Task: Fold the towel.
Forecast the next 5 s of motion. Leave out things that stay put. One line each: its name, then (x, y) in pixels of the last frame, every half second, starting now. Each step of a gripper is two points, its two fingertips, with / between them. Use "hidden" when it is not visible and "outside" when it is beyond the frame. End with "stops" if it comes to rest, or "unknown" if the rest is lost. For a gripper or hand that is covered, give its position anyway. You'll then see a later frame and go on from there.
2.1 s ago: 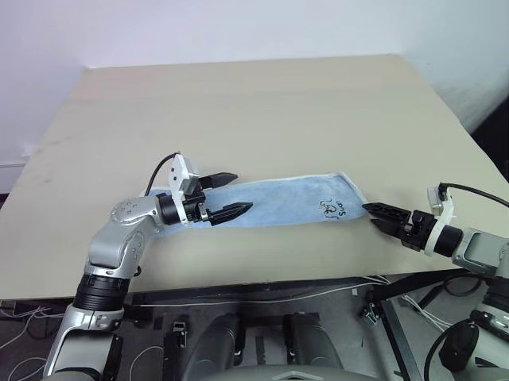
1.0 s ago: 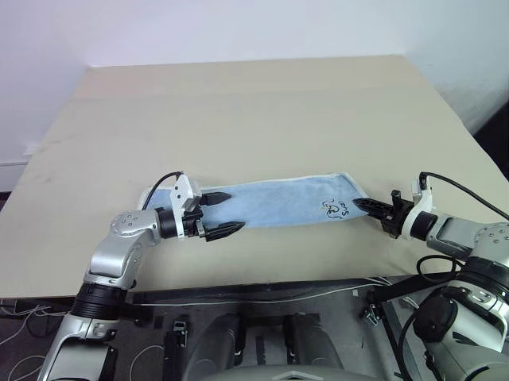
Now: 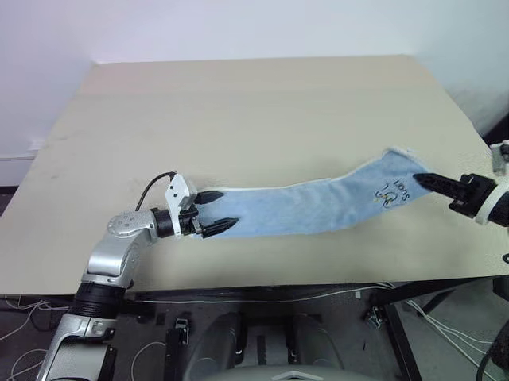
light blue towel: (313, 202) (288, 205) (277, 207) (276, 208) (275, 209) stops
left gripper: (224, 194)/(239, 219) (221, 198)/(237, 223) (219, 199)/(235, 224) (213, 172)/(232, 194) (243, 143)/(256, 155) (301, 177)/(302, 179) (302, 203)/(303, 205) (298, 189)/(303, 197) (223, 121)/(247, 138) (181, 168)/(193, 169) (180, 198)/(189, 189)
right gripper: (413, 175)/(416, 179) (352, 189)/(355, 191) (300, 213)/(304, 211) (298, 204)/(308, 193) (318, 176)/(325, 167) (325, 173)/(327, 171) (315, 182)/(317, 180) (305, 182)/(307, 180) (288, 175)/(303, 154) (280, 180)/(295, 152) (276, 184)/(290, 156)

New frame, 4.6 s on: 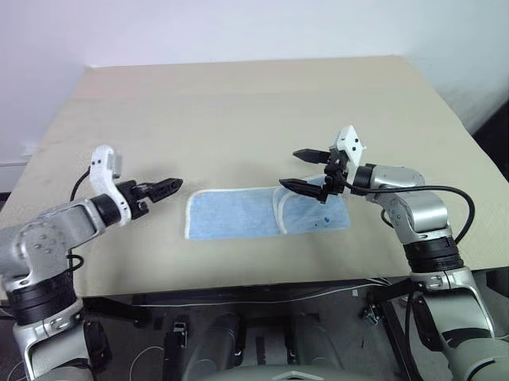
light blue towel: (269, 210) (273, 210) (277, 211) (279, 211) (279, 211) (279, 211) (284, 207) (300, 201) (309, 202) (317, 206) (317, 206)
left gripper: (176, 183)/(183, 180) (181, 201)/(191, 192) (187, 220)/(199, 203) (199, 231)/(213, 210) (214, 232)/(226, 211) (216, 224)/(221, 214) (227, 197)/(230, 193) (281, 189)/(284, 187) (317, 203)/(319, 202) (344, 217)/(349, 216) (307, 192)/(311, 195)
right gripper: (279, 181)/(293, 153) (275, 184)/(289, 157) (272, 188)/(285, 160) (270, 194)/(284, 166) (273, 193)/(286, 165) (273, 193)/(286, 165) (287, 185)/(302, 158) (322, 172)/(343, 149) (355, 174)/(383, 153) (380, 177)/(413, 159) (353, 168)/(370, 157)

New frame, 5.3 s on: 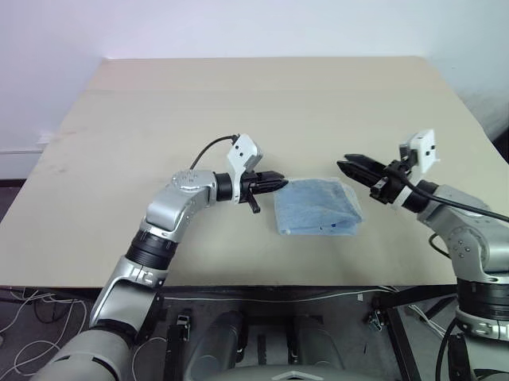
light blue towel: (317, 206) (315, 206) (314, 206) (313, 206) (312, 206) (311, 206) (310, 206) (310, 206) (310, 206) (306, 206) (304, 207)
left gripper: (285, 176)/(289, 182) (301, 172)/(302, 174) (299, 205)/(301, 207) (288, 215)/(289, 217) (293, 194)/(294, 196) (298, 189)/(299, 191) (290, 192)/(294, 197) (259, 151)/(275, 172) (243, 158)/(261, 184) (243, 170)/(261, 196) (241, 175)/(259, 201)
right gripper: (336, 163)/(344, 156) (317, 164)/(320, 161) (305, 189)/(307, 187) (304, 193)/(306, 191) (311, 172)/(312, 170) (314, 168)/(316, 166) (315, 179)/(321, 175) (330, 170)/(351, 161) (340, 190)/(347, 192) (326, 200)/(335, 202) (319, 207)/(324, 208)

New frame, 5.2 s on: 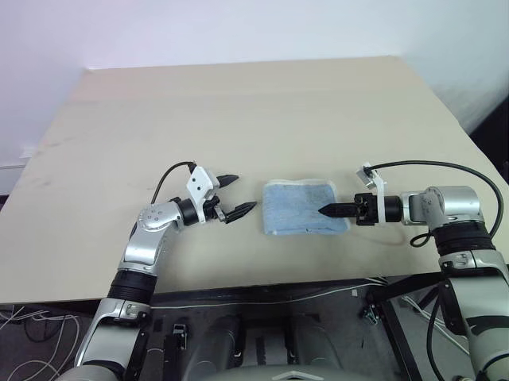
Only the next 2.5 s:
light blue towel: (305, 207) (349, 189) (394, 171) (429, 160) stops
left gripper: (239, 176)/(257, 202) (242, 175)/(260, 201) (245, 173)/(263, 199) (247, 172)/(265, 198) (248, 166)/(267, 189) (248, 164)/(269, 186)
right gripper: (318, 210)/(321, 211) (361, 195)/(362, 196) (403, 179)/(404, 182) (437, 169)/(435, 174) (418, 170)/(421, 182) (398, 177)/(405, 190)

